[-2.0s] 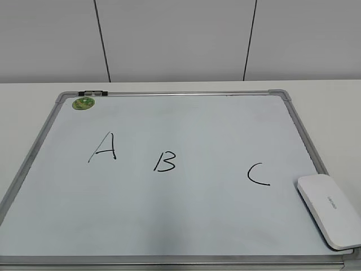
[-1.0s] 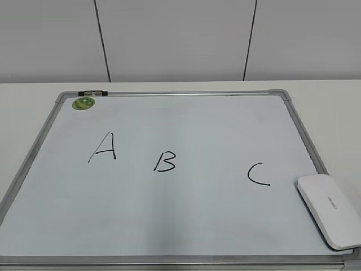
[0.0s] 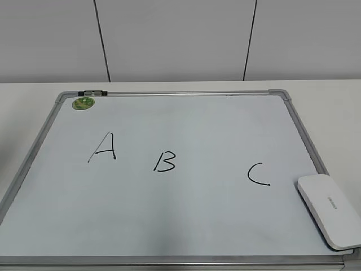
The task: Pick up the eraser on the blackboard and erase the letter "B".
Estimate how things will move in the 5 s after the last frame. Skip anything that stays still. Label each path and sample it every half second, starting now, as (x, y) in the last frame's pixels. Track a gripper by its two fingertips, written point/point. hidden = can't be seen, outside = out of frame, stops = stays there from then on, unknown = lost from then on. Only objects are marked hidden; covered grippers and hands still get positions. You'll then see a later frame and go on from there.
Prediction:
robot's left gripper: outside outside/(13, 104) (13, 112)/(27, 111) (32, 126)/(44, 125) (40, 133)/(52, 132) (42, 143)/(54, 143) (45, 144)/(54, 144) (50, 144)/(51, 144) stops

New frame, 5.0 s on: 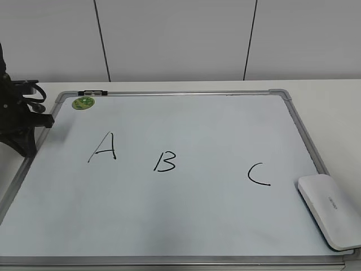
white eraser: (331, 211) (331, 211) (331, 211) (331, 211) (331, 211) (331, 211) (331, 211) (331, 211) (331, 208) (315, 185) (265, 141)
robot's right gripper: outside (344, 204)/outside (327, 211)/outside (317, 213)/(353, 206) (308, 207)/(343, 201) (310, 213)/(344, 208) (310, 213)/(345, 208) (312, 215)/(342, 210) (313, 215)/(341, 210) (303, 184)/(332, 183) (251, 142)/(276, 140)

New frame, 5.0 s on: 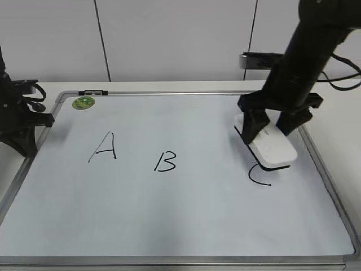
white eraser: (265, 141) (217, 151) (197, 155) (191, 157) (191, 157) (189, 158) (173, 168) (167, 172) stops
robot's right gripper: (251, 142)/(276, 140) (201, 156)/(224, 149) (181, 154)/(203, 146) (176, 158)/(198, 151) (176, 158)/(198, 151) (174, 159)/(196, 152) (158, 168)/(181, 159) (147, 175)/(170, 166) (151, 174)/(174, 164) (153, 173)/(176, 163) (153, 172)/(176, 163)

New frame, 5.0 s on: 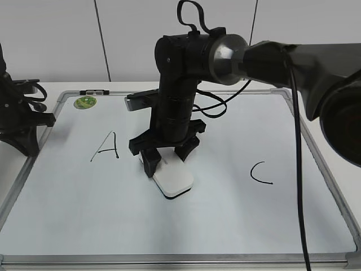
white eraser: (166, 173) (179, 165) (196, 154) (246, 114) (295, 119) (297, 124) (297, 129) (297, 133) (296, 137) stops
robot's left gripper: (53, 143)/(54, 143) (53, 143)/(54, 143) (53, 143)/(54, 143) (53, 143)/(54, 143) (53, 143)/(54, 143) (53, 144)/(54, 143) (53, 144)/(54, 143) (53, 144)/(54, 143) (53, 144)/(54, 143) (54, 143)/(57, 143) (31, 115)/(56, 113)
robot's right gripper: (153, 172)/(176, 163) (165, 166)/(188, 156) (182, 155)/(204, 147) (231, 108)/(255, 102) (280, 119)/(305, 118) (282, 123)/(307, 122) (283, 130)/(308, 130) (282, 135)/(307, 135) (282, 136)/(307, 135) (282, 132)/(312, 131) (292, 105)/(320, 104)

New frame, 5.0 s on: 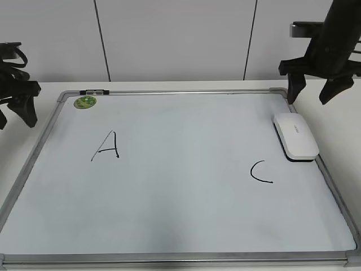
robot's left gripper: (30, 114)/(55, 113) (2, 81)/(33, 82) outside/(2, 94) outside outside outside outside outside outside outside outside
robot's right gripper: (292, 102)/(319, 102) (290, 87)/(322, 81) (343, 136)/outside outside outside outside outside outside outside stops

